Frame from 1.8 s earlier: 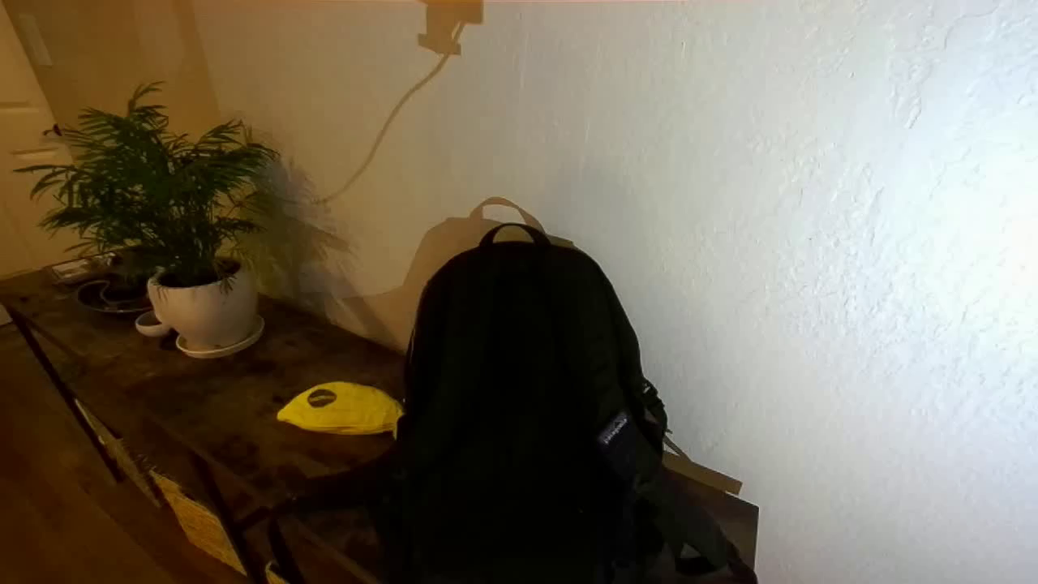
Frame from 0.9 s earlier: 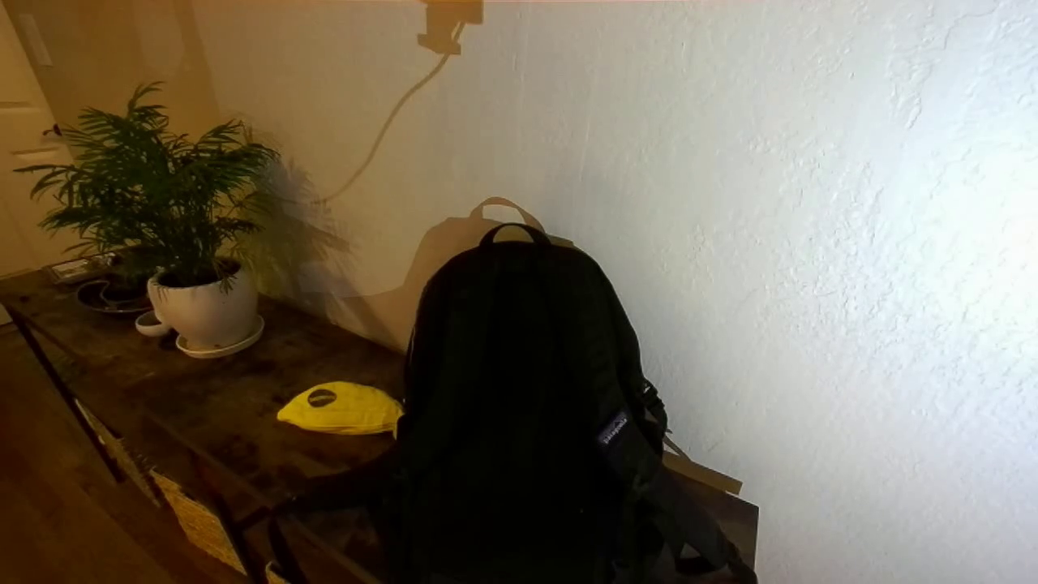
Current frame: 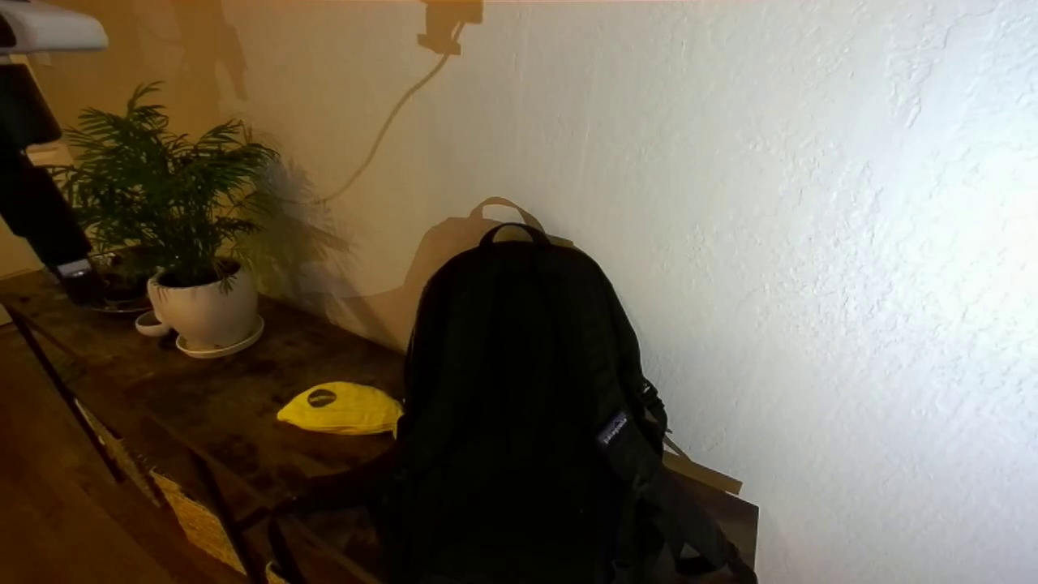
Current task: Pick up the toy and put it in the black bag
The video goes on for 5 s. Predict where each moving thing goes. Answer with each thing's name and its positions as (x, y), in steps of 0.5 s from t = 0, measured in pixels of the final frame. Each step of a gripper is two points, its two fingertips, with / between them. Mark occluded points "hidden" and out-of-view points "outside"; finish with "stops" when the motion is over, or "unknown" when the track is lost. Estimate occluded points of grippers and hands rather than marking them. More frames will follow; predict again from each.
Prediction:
gripper: (97, 293)/(72, 265) (97, 289)/(72, 261) (152, 331)/(139, 294) (236, 370)/(229, 332) (264, 370)/(256, 336) (266, 373)/(258, 338) (306, 393)/(306, 354) (327, 406)/(333, 368) (346, 415)/(352, 378) (354, 417)/(358, 381) (352, 432)/(357, 397)

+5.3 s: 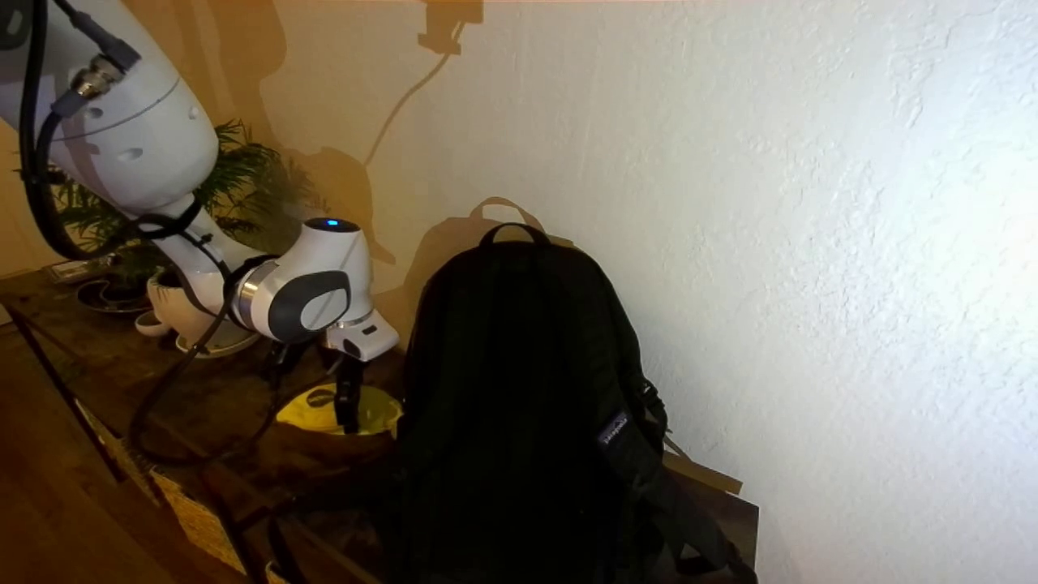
yellow banana-shaped toy: (341, 409) (334, 391) (329, 364) (325, 334) (320, 304) (339, 300) (362, 299) (385, 299) (384, 295) (385, 301) (401, 307)
gripper: (352, 431)/(356, 403) (349, 406)/(351, 394) (320, 369)/(320, 362) (316, 339)/(316, 332) (329, 308)/(327, 301) (342, 292)/(339, 287) (371, 301)/(367, 296) (400, 303)/(395, 299) (397, 297)/(391, 294) (397, 303)/(389, 301) (419, 308)/(412, 308)

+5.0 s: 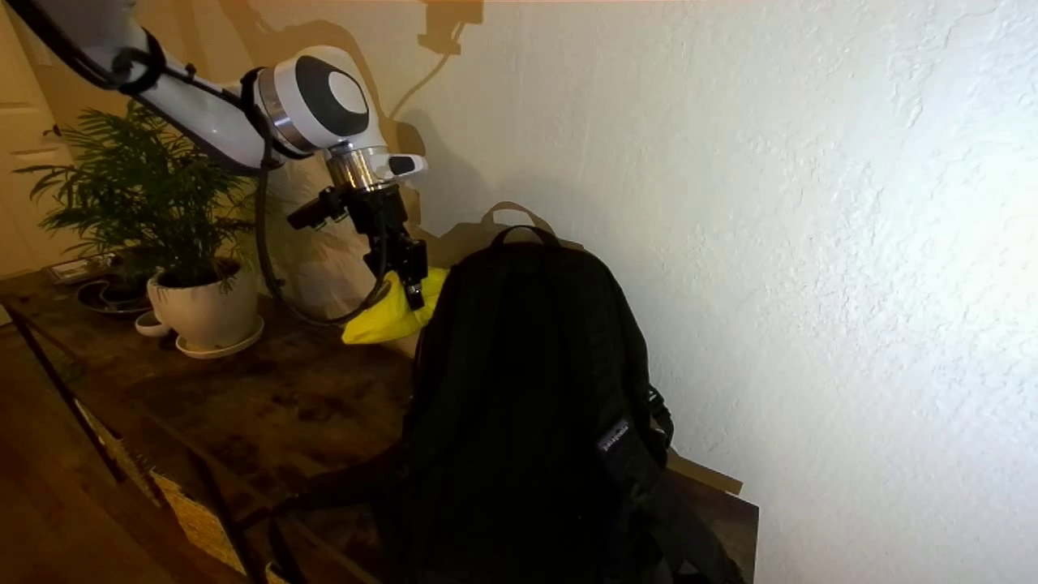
yellow banana-shaped toy: (401, 307) (426, 319) (445, 326) (455, 331) (465, 336) (477, 337) hidden hidden hidden hidden hidden
black backpack: (532, 428) (536, 430) (541, 432) (544, 432) (547, 433) (553, 435) (576, 436) stops
gripper: (419, 308)/(412, 308) (445, 319)/(438, 320) (465, 321)/(458, 322) (470, 320)/(465, 322) (480, 321)/(476, 323) (490, 322)/(486, 325) (519, 326)/(515, 329) (534, 329)/(525, 336) (526, 307)/(510, 321) (509, 296)/(493, 309) (450, 293)/(435, 296)

